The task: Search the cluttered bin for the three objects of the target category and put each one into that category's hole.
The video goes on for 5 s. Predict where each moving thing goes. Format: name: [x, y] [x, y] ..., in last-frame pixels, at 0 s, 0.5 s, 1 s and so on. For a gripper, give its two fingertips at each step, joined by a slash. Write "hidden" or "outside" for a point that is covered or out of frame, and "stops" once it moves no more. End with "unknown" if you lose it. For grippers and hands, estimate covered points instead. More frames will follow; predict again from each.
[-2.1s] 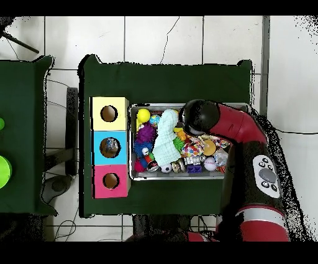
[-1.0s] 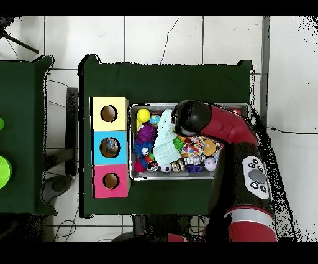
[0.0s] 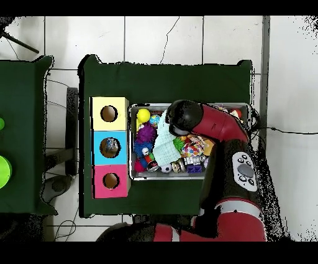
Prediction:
gripper: [181, 119]/[181, 119] [179, 116]/[179, 116] [176, 109]/[176, 109] [169, 102]/[169, 102] [166, 99]/[166, 99] [163, 107]/[163, 107] [165, 112]/[165, 112] [177, 113]/[177, 113] [186, 109]/[186, 109] [177, 107]/[177, 107] [160, 106]/[160, 106]

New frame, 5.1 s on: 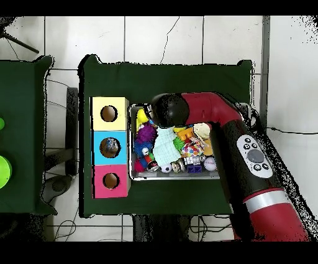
gripper: [158, 105]/[158, 105] [154, 103]/[154, 103] [151, 104]/[151, 104] [157, 98]/[157, 98] [165, 92]/[165, 92] [166, 89]/[166, 89] [167, 88]/[167, 88] [168, 88]/[168, 88] [169, 84]/[169, 84] [170, 79]/[170, 79] [170, 78]/[170, 78]

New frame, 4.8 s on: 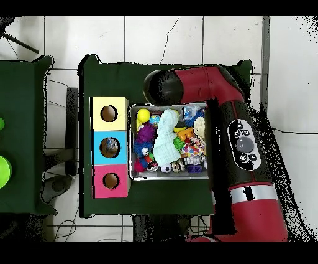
gripper: [170, 78]/[170, 78] [170, 78]/[170, 78] [173, 80]/[173, 80] [179, 81]/[179, 81] [186, 82]/[186, 82] [189, 80]/[189, 80] [189, 79]/[189, 79] [190, 80]/[190, 80] [193, 83]/[193, 83] [194, 86]/[194, 86] [188, 89]/[198, 84]

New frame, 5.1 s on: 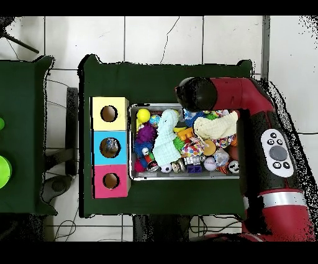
gripper: [188, 89]/[198, 84] [184, 94]/[194, 90] [183, 103]/[193, 102] [196, 110]/[206, 111] [204, 115]/[214, 118] [208, 117]/[216, 123] [204, 119]/[212, 125] [194, 125]/[202, 131] [193, 129]/[200, 135] [187, 130]/[195, 136] [182, 127]/[189, 133]

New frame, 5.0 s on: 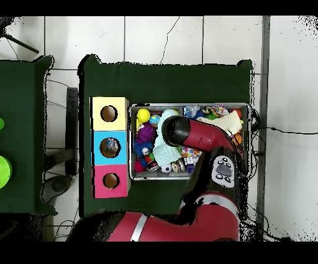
crumpled blue-white wrapper: [191, 112] hidden hidden hidden hidden hidden hidden hidden hidden [199, 105] [201, 105]
gripper: [182, 127]/[189, 133] [182, 123]/[190, 128] [186, 120]/[193, 125] [189, 117]/[197, 122] [191, 111]/[199, 116] [193, 109]/[201, 114] [194, 113]/[199, 116] [194, 113]/[199, 116] [195, 113]/[199, 115] [195, 106]/[200, 109] [195, 106]/[199, 109]

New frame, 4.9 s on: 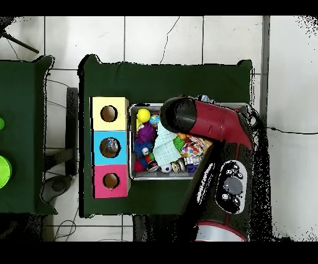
crumpled blue-white wrapper: [202, 104] [197, 110] [186, 129] [176, 145] [167, 157] [161, 162] [147, 166] [126, 170] [115, 166] hidden hidden
gripper: [195, 105]/[199, 108] [189, 113]/[193, 116] [178, 131]/[183, 134] [167, 151]/[170, 153] [160, 159]/[163, 161] [153, 163]/[156, 166] [140, 168]/[143, 171] [121, 173]/[123, 177] [105, 165]/[107, 169] [120, 144]/[121, 148] [120, 137]/[122, 141]

